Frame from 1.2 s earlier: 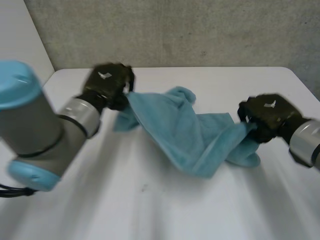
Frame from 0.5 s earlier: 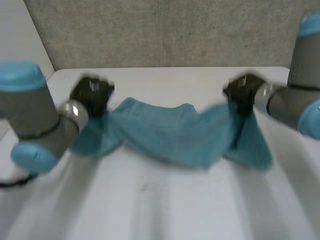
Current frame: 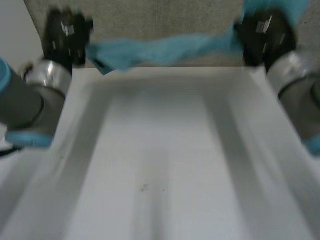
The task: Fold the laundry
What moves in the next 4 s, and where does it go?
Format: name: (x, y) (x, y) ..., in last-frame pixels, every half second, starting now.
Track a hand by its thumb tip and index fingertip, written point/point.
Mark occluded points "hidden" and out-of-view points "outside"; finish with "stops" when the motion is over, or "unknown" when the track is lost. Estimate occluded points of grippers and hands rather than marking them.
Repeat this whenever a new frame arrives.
teal towel: (175, 46) (171, 140) stops
left hand: (84, 54)/(88, 44) (88, 135)/(93, 125) (84, 135)/(89, 125) (80, 136)/(85, 125) stops
right hand: (245, 49)/(238, 36) (234, 180)/(216, 152) (237, 171)/(219, 148) (240, 162)/(223, 143) (245, 158)/(232, 142) (246, 155)/(234, 140) (251, 154)/(236, 134) (257, 155)/(238, 127) (249, 151)/(241, 143)

